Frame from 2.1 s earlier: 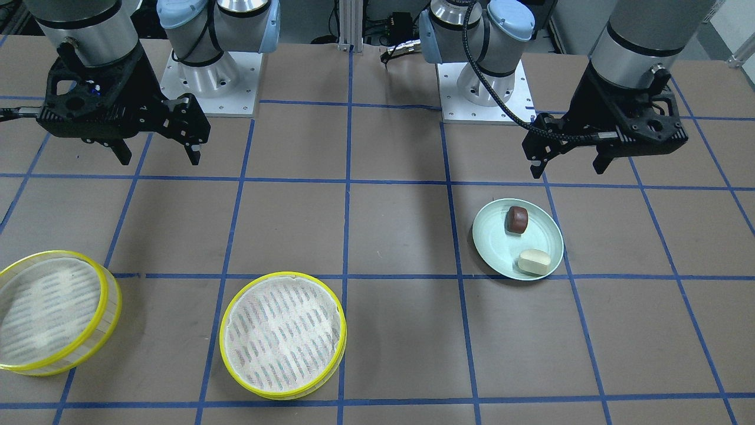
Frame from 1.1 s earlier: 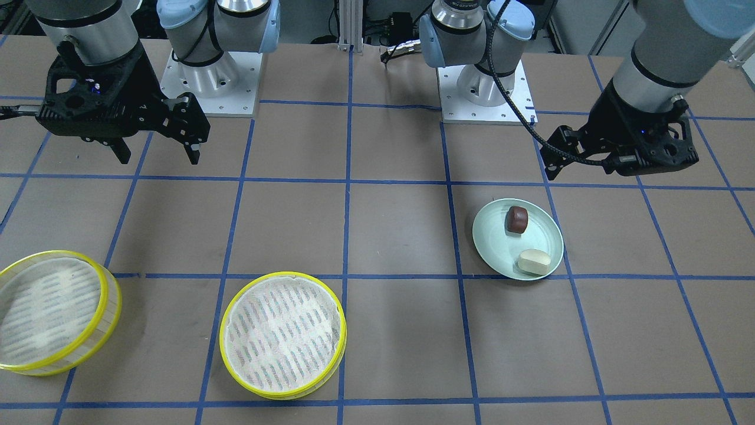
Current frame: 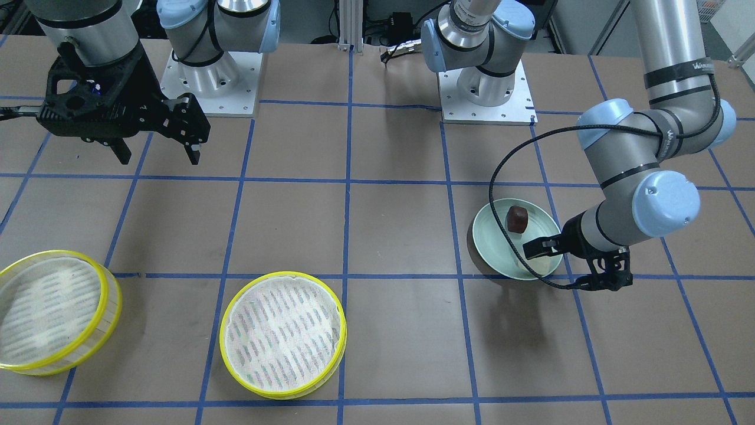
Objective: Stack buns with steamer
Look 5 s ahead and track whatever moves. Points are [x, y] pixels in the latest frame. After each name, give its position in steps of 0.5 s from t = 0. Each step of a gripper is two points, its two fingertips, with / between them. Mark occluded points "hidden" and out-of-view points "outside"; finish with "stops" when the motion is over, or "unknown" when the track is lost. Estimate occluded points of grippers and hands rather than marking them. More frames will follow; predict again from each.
white bun: hidden hidden hidden [518, 280] [446, 300] [381, 313] [334, 315] [310, 315] hidden hidden hidden
robot's left gripper: [564, 254]/[526, 260] [550, 264]/[514, 269] [536, 275]/[524, 277] [525, 288]/[521, 289] [454, 312]/[451, 314] [380, 334]/[377, 335] [333, 339]/[329, 340] [313, 328]/[300, 335] [325, 317]/[290, 335] [354, 322]/[313, 331] [467, 300]/[422, 303]
robot's right gripper: [194, 156]/[129, 154] [195, 156]/[130, 155] [194, 156]/[129, 155] [194, 156]/[130, 155] [186, 158]/[120, 160] [93, 175]/[26, 173] outside outside outside outside outside

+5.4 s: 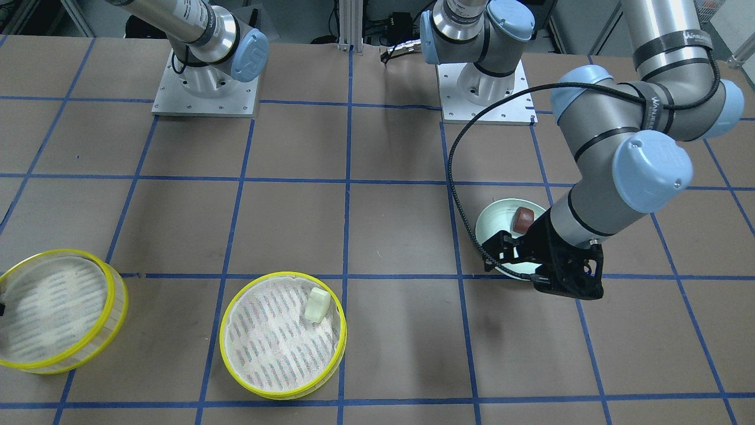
brown bun: [523, 220] [523, 220] [523, 220] [523, 220] [523, 221] [528, 225] [553, 238] [565, 248] [562, 246] [551, 238] [526, 239]
yellow-rimmed steamer tray: [58, 311] [53, 308] [70, 307] [138, 310] [207, 314] [266, 320] [270, 326] [272, 327] [273, 327] stops
robot's left gripper: [531, 279]/[485, 270] [560, 250]/[521, 238] [550, 230]/[515, 218] [537, 231]/[505, 220] [530, 234]/[505, 225] [521, 237]/[517, 235] [551, 248]/[547, 248] [568, 259]/[566, 260] [577, 250]/[574, 250] [558, 243]/[555, 243] [524, 244]/[521, 245]
robot's right gripper: outside outside outside [29, 299]/[24, 299] [154, 292]/[149, 291] [209, 295]/[204, 293] [213, 302]/[209, 300] [215, 306]/[210, 304] [217, 303]/[213, 302] [219, 303]/[215, 301] [229, 303]/[225, 301]

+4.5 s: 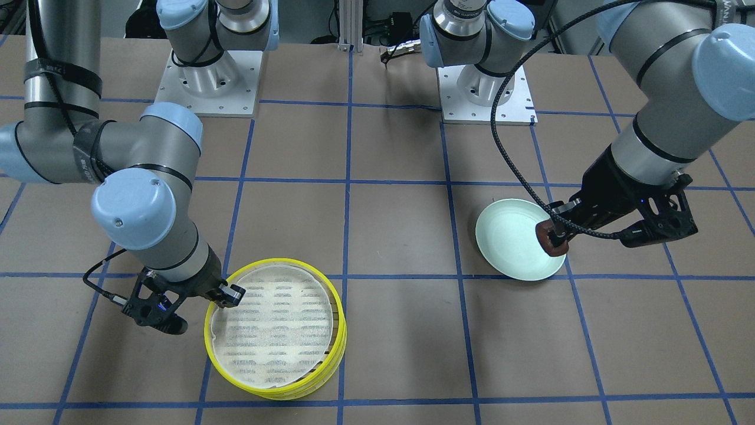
brown bun: [550, 237] [524, 239] [498, 240] [483, 241] [483, 241] [479, 242] [474, 242] [464, 243] [427, 242] [362, 273] [317, 293]
robot's left gripper: [556, 243]/[553, 243] [521, 245]/[518, 245] [496, 245]/[493, 246] [490, 245]/[487, 246] [490, 244]/[487, 245] [488, 244]/[485, 245] [483, 246]/[480, 247] [475, 246]/[473, 247] [438, 246]/[435, 248] [363, 279]/[361, 281] [319, 308]/[316, 310]
robot's right gripper: [219, 303]/[215, 301] [230, 303]/[225, 301] [229, 304]/[222, 301] [222, 309]/[208, 304] [222, 314]/[183, 299] [216, 315]/[169, 296] [203, 314]/[154, 296] [190, 291]/[138, 271] [197, 188]/[141, 172] [211, 131]/[149, 124] [207, 131]/[144, 124]

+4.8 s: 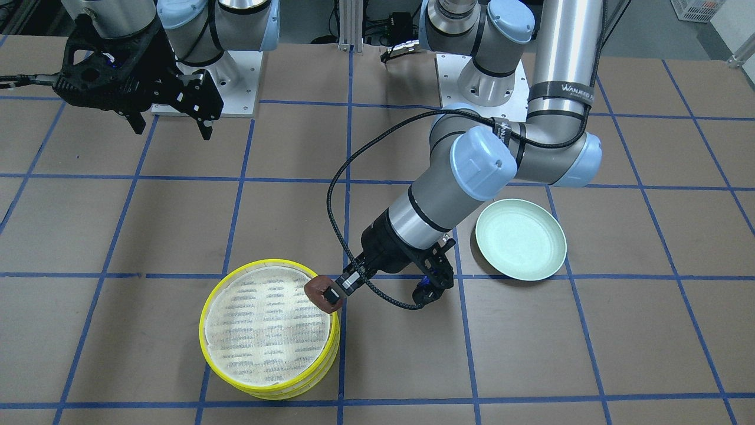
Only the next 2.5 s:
brown bun: [321, 293] [311, 293] [304, 300] [300, 311] [303, 308] [306, 305]
robot's left gripper: [330, 298]/[327, 300] [310, 312]/[302, 321] [314, 293]/[285, 322] [347, 300]/[311, 319] [484, 272]/[433, 281] [573, 196]/[514, 198]

